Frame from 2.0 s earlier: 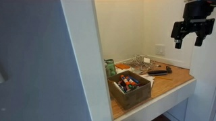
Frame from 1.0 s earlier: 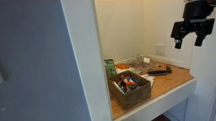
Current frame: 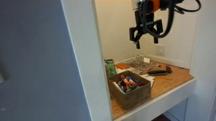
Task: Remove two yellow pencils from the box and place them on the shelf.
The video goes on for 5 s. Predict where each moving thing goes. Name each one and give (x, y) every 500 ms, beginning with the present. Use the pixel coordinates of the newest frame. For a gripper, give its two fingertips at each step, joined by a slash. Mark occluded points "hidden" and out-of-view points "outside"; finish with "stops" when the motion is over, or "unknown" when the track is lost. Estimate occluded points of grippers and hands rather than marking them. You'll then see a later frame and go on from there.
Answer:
gripper: (156, 43)/(139, 48) (136, 50)/(122, 54) (130, 55)/(116, 60) (129, 55)/(115, 60) (121, 63)/(107, 67) (121, 69)/(108, 74) (121, 74)/(108, 79) (120, 77)/(108, 81) (121, 79)/(110, 84) (118, 83)/(114, 84) (116, 83)/(115, 83)

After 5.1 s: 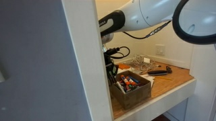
yellow pencil: (115, 84) (113, 77) (112, 69) (113, 65) (119, 64) (124, 65) (127, 66) (134, 68) (146, 71) (155, 73) (158, 74)
gripper: (116, 82)/(115, 83) (114, 79)/(113, 79) (113, 70)/(111, 71) (115, 65)/(114, 65) (125, 63)/(124, 63) (134, 67)/(133, 67) (134, 67)/(132, 67) (138, 69)/(137, 70) (153, 72)/(152, 73) (164, 76)/(163, 77) (165, 77)/(164, 77)

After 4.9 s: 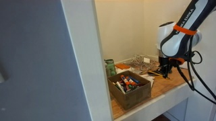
yellow pencil: (158, 74) (160, 75) (160, 76) (160, 77) (160, 77) (160, 78) stops
gripper: (165, 77)/(164, 77) (167, 77)/(166, 78) (168, 77)/(167, 78) (168, 78)/(168, 79) (167, 78)/(166, 79) (165, 75)/(164, 79) (163, 72)/(159, 78) (157, 69)/(148, 72) (151, 66)/(139, 66) (151, 66)/(139, 66) (139, 69)/(127, 66)

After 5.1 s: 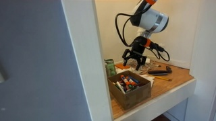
yellow pencil: (118, 87) (118, 87) (118, 87) (118, 87) (118, 87) (117, 87) (116, 85) (116, 82) (121, 77) (133, 75) (139, 73)
gripper: (137, 71)/(125, 67) (132, 76)/(120, 72) (126, 79)/(116, 75) (120, 83)/(113, 81) (118, 86)/(112, 84) (116, 87)/(115, 86) (117, 86)/(115, 86) (117, 80)/(116, 79) (128, 78)/(126, 77) (139, 71)/(137, 71) (144, 67)/(142, 67)

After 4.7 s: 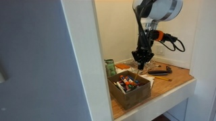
yellow pencil: (137, 75) (140, 72) (137, 66) (139, 57) (148, 56) (149, 58) (149, 58) (145, 58) (146, 59) (146, 61) (147, 64)
gripper: (142, 69)/(140, 69) (143, 65)/(142, 65) (140, 57)/(138, 57) (142, 48)/(140, 48) (151, 49)/(150, 49) (151, 50)/(150, 51) (151, 50)/(149, 51) (146, 52)/(145, 52) (148, 54)/(147, 54) (148, 56)/(147, 56) (148, 59)/(147, 59)

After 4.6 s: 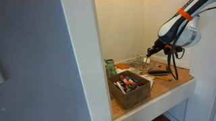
yellow pencil: (146, 62) (147, 64) (147, 67) (149, 69) (151, 71) (152, 73) (156, 74) (160, 77) (162, 78) stops
gripper: (148, 56)/(147, 56) (148, 59)/(148, 59) (149, 62)/(148, 62) (151, 64)/(151, 64) (156, 70)/(155, 70) (159, 74)/(158, 74) (163, 75)/(162, 76) (165, 76)/(164, 77) (166, 73)/(163, 75) (164, 66)/(156, 68) (164, 56)/(153, 59)

